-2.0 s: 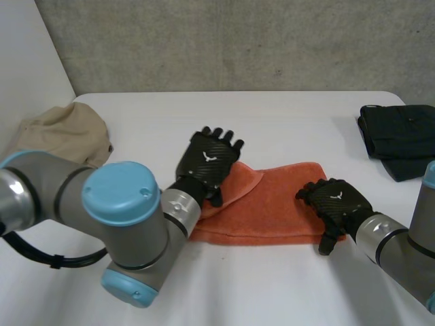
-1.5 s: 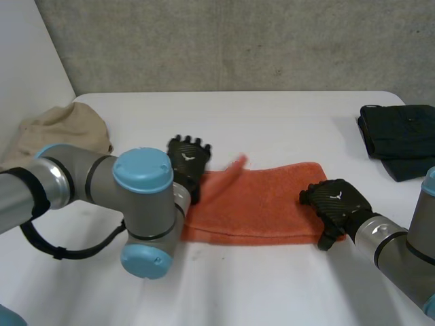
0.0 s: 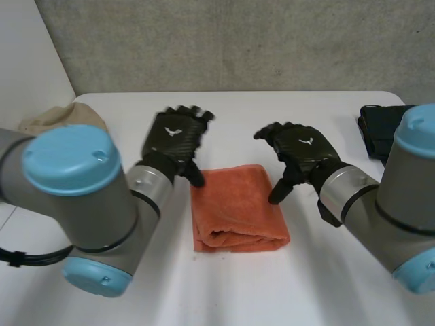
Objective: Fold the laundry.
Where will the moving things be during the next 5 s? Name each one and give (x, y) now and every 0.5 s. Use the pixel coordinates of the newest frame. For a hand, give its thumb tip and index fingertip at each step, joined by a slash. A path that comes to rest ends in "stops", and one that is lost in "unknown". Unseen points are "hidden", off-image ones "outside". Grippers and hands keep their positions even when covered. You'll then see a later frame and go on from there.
orange towel: (237, 210) (236, 210) (235, 211) (235, 211) (234, 207) (231, 199) (229, 193) (251, 180) (313, 147) (381, 100) (409, 104)
left robot hand: (200, 185)/(212, 116) (197, 192)/(215, 124) (200, 190)/(225, 120) (207, 183)/(239, 108) (213, 182)/(252, 104) (216, 186)/(258, 108) (215, 185)/(257, 107) (212, 182)/(252, 104) (206, 178)/(247, 100) (205, 177)/(244, 100) (205, 179)/(244, 103)
right robot hand: (273, 200)/(256, 137) (279, 204)/(258, 143) (273, 218)/(250, 159) (259, 239)/(234, 181) (249, 246)/(225, 192) (246, 230)/(225, 184) (246, 221)/(226, 179) (267, 207)/(247, 168) (320, 163)/(303, 132) (394, 111)/(379, 80) outside

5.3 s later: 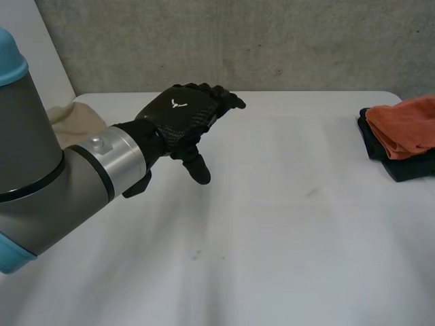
tan shorts: (58, 151) (58, 151) (66, 150) (138, 171) (179, 185) (174, 185) (172, 169) (216, 138) (223, 96) (224, 146) (232, 166)
left robot hand: (205, 181)/(244, 106) (127, 148)/(145, 78) (73, 137)/(82, 92) (141, 164)/(152, 113) (183, 212)/(194, 153) (184, 233)/(192, 189) (176, 175)/(180, 147) (151, 103)/(160, 73) (153, 35)/(160, 19) (167, 156)/(178, 126) (145, 223)/(154, 168)
right robot hand: outside (306, 160)/(294, 92) (308, 170)/(293, 103) (314, 172)/(298, 107) (298, 188)/(279, 131) (263, 205)/(244, 158) (246, 166)/(231, 126) (281, 88)/(262, 56) (294, 39)/(283, 15) (290, 154)/(269, 124) (301, 197)/(290, 175)

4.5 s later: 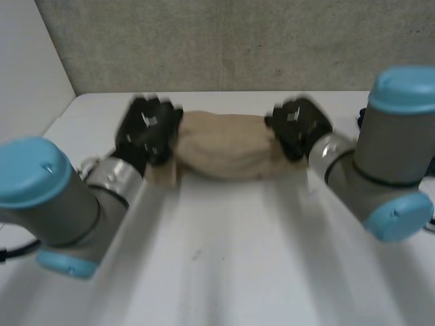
tan shorts: (224, 146) (232, 166) (233, 168) (231, 165) (230, 161) (228, 158) (242, 195) (248, 201) (250, 201) (251, 201) (255, 198)
left robot hand: (167, 156)/(178, 126) (145, 223)/(154, 168) (166, 244)/(169, 196) (163, 221)/(166, 184) (156, 191)/(160, 166) (150, 162)/(154, 148) (147, 244)/(172, 209) (154, 290)/(176, 237) (162, 273)/(178, 230) (172, 243)/(183, 215) (169, 254)/(182, 215)
right robot hand: (290, 154)/(269, 124) (301, 197)/(290, 175) (300, 201)/(290, 181) (304, 196)/(292, 175) (308, 190)/(294, 167) (313, 183)/(296, 159) (331, 230)/(300, 204) (323, 226)/(298, 200) (329, 236)/(307, 208) (339, 253)/(319, 222) (338, 239)/(320, 211)

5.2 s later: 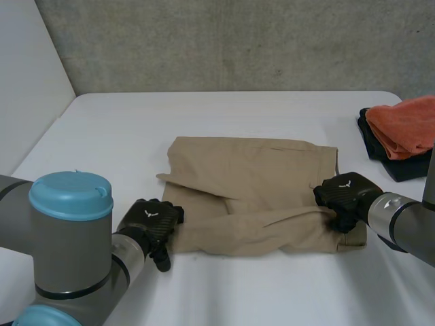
tan shorts: (257, 196) (260, 192) (241, 173) (233, 71) (225, 121) (232, 206) (235, 212) (235, 198) (235, 185) (236, 188) (237, 195)
left robot hand: (165, 268)/(181, 219) (165, 219)/(173, 190) (141, 177)/(150, 153) outside (148, 168)/(156, 136) (127, 285)/(158, 239) (134, 281)/(163, 227) (150, 239)/(169, 180) (165, 198)/(175, 133) (164, 182)/(173, 116) (160, 173)/(168, 106)
right robot hand: (334, 225)/(318, 200) (336, 219)/(321, 192) (362, 156)/(345, 127) outside (293, 153)/(275, 123) (341, 249)/(306, 220) (345, 260)/(312, 228) (335, 243)/(310, 208) (324, 227)/(308, 188) (287, 221)/(265, 183) (244, 219)/(212, 182)

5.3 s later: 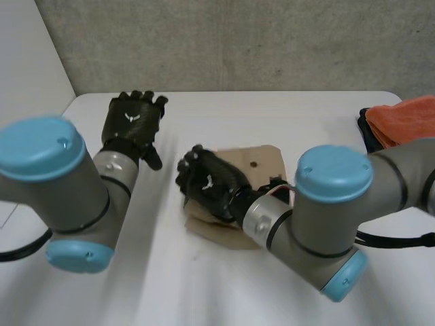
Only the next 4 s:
orange towel: (410, 126) (410, 126) (410, 126) (410, 126) (410, 126) (410, 126) (410, 126) (410, 129) (410, 136)
tan shorts: (238, 199) (238, 199) (238, 200) (238, 200) (236, 191) (247, 172) (307, 113) (359, 88) (399, 113)
left robot hand: (158, 168)/(165, 100) (215, 207)/(228, 151) (197, 178)/(217, 113) (202, 188)/(240, 120) (205, 187)/(246, 115) (208, 187)/(250, 112) (207, 188)/(249, 113) (208, 190)/(249, 116) (210, 194)/(248, 122)
right robot hand: (217, 217)/(179, 181) (284, 200)/(267, 150) (301, 179)/(283, 120) (251, 255)/(230, 194) (250, 228)/(232, 177) (263, 193)/(246, 150) (329, 123)/(312, 87) (368, 81)/(352, 49) outside

